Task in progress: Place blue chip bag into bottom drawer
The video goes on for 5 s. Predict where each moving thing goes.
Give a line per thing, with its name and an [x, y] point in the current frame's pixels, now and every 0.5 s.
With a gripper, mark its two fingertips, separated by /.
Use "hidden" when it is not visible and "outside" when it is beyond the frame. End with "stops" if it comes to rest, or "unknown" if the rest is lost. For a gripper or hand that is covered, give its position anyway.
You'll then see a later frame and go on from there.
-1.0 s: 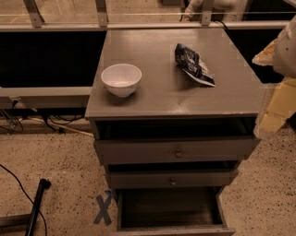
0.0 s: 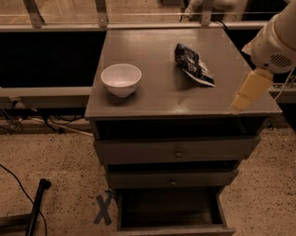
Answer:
blue chip bag: [193, 65] [193, 65] [193, 65] [193, 66] [192, 66] [189, 70] [183, 79] [197, 108] [204, 133] [206, 159] [208, 186]
robot gripper: [234, 109]/[243, 50] [208, 94]/[226, 43] [186, 84]/[210, 41] [190, 76]/[205, 48] [193, 68]/[201, 54] [195, 65]/[199, 59] [195, 72]/[203, 63] [218, 111]/[219, 102] [230, 152]/[228, 142] [222, 163]/[222, 153] [214, 174]/[216, 164]

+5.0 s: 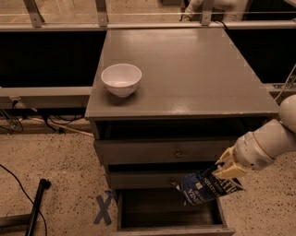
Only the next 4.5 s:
blue chip bag: [208, 186] [203, 186] [197, 187] [192, 192] [191, 195] [191, 198] [192, 204] [193, 207] [193, 205] [192, 204]
robot gripper: [214, 174]/[216, 164] [213, 177]/[216, 167] [212, 185]/[215, 177] [207, 191]/[209, 184] [204, 193]/[207, 186] [205, 198]/[207, 192] [205, 204]/[207, 198] [205, 207]/[208, 202] [206, 206]/[208, 201] [205, 205]/[208, 200]

